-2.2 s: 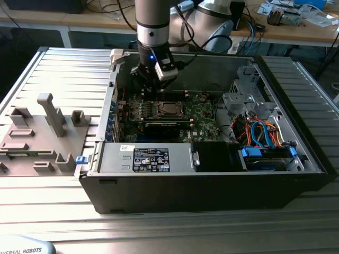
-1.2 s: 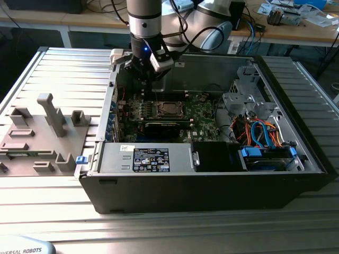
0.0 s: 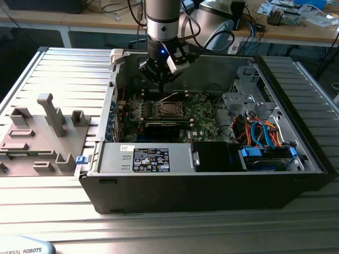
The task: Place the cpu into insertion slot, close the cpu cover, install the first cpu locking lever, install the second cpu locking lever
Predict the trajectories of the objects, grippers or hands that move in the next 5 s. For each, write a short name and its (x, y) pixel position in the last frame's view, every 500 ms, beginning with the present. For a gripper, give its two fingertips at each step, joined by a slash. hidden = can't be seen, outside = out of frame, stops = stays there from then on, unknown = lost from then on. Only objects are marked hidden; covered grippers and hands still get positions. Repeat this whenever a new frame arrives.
gripper: (161, 91)/(161, 91) (162, 93)/(162, 93) (163, 94)/(162, 94) (163, 95)/(163, 95) (163, 96)/(163, 96) stops

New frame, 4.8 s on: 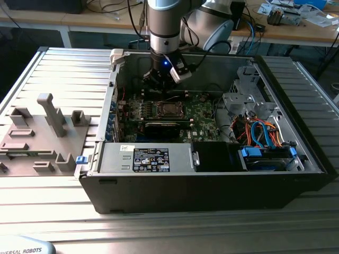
gripper: (163, 97)/(163, 97) (165, 98)/(165, 98) (168, 100)/(168, 100) (170, 100)/(170, 100) (173, 99)/(173, 100) (175, 99)/(175, 99) (176, 98)/(175, 98) (176, 99)/(176, 99) (177, 103)/(176, 103) (177, 108)/(177, 108) (178, 106)/(178, 106)

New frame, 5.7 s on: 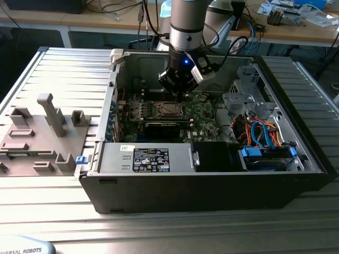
gripper: (179, 101)/(178, 101) (179, 101)/(178, 101) (179, 101)/(178, 101) (179, 102)/(179, 102) (179, 106)/(179, 106) (176, 107)/(176, 107) (172, 110)/(172, 110) (167, 112)/(167, 112) (163, 114)/(163, 114) (161, 115)/(161, 115) (160, 114)/(160, 114)

